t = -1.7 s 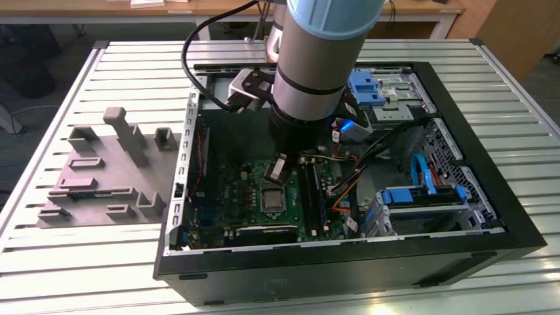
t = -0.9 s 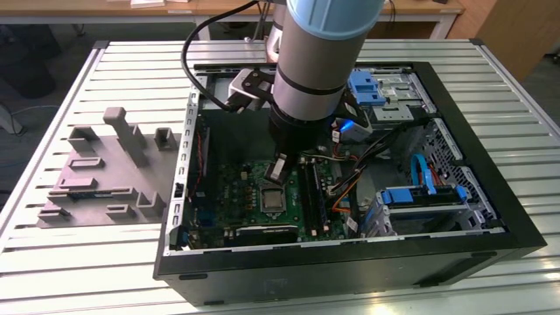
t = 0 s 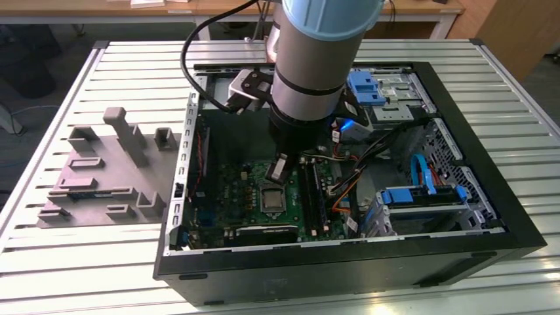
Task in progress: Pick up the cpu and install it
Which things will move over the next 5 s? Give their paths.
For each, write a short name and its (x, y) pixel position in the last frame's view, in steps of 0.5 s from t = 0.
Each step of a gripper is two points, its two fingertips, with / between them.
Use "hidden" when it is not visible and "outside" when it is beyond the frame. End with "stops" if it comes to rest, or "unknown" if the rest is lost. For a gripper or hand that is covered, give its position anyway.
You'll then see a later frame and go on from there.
gripper: (287, 178)/(287, 179) (289, 177)/(289, 177) (291, 174)/(291, 174) (292, 170)/(292, 170) (294, 166)/(293, 167) (294, 166)/(294, 166) (294, 166)/(294, 166) (296, 166)/(295, 166) (299, 166)/(299, 166) stops

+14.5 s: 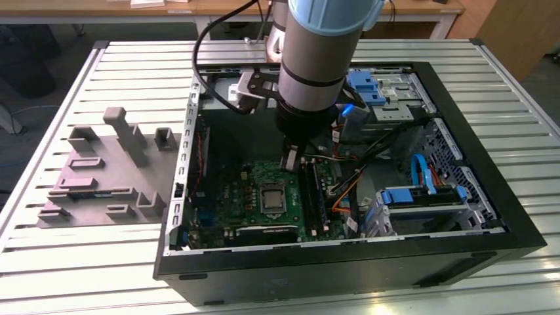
gripper: (292, 170)/(292, 170) (292, 172)/(292, 172) (291, 173)/(291, 173) (292, 174)/(292, 175) (292, 175)/(292, 176) (292, 178)/(292, 179) (292, 180)/(292, 180) (292, 183)/(292, 183) (292, 188)/(292, 188) (292, 192)/(293, 193) (293, 197)/(293, 197)

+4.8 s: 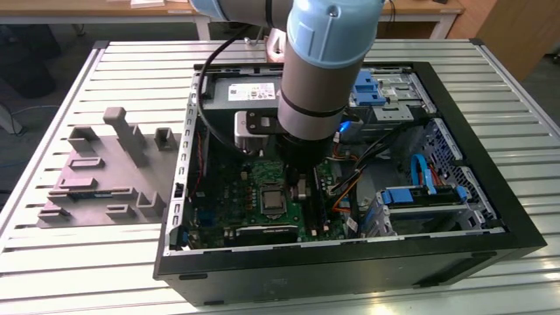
gripper: (293, 195)/(293, 196) (293, 199)/(293, 199) (294, 200)/(294, 200) (294, 202)/(294, 203) (295, 205)/(295, 206) (295, 208)/(295, 209) stops

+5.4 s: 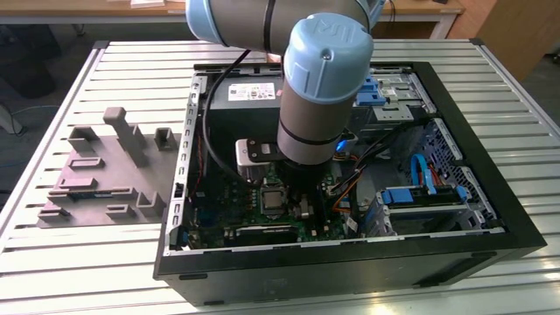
gripper: (294, 210)/(294, 210) (295, 210)/(295, 210) (295, 209)/(295, 210) (296, 209)/(296, 209) (296, 209)/(296, 209) (296, 208)/(296, 208) (296, 206)/(296, 206) (296, 204)/(296, 204) (297, 200)/(297, 200) stops

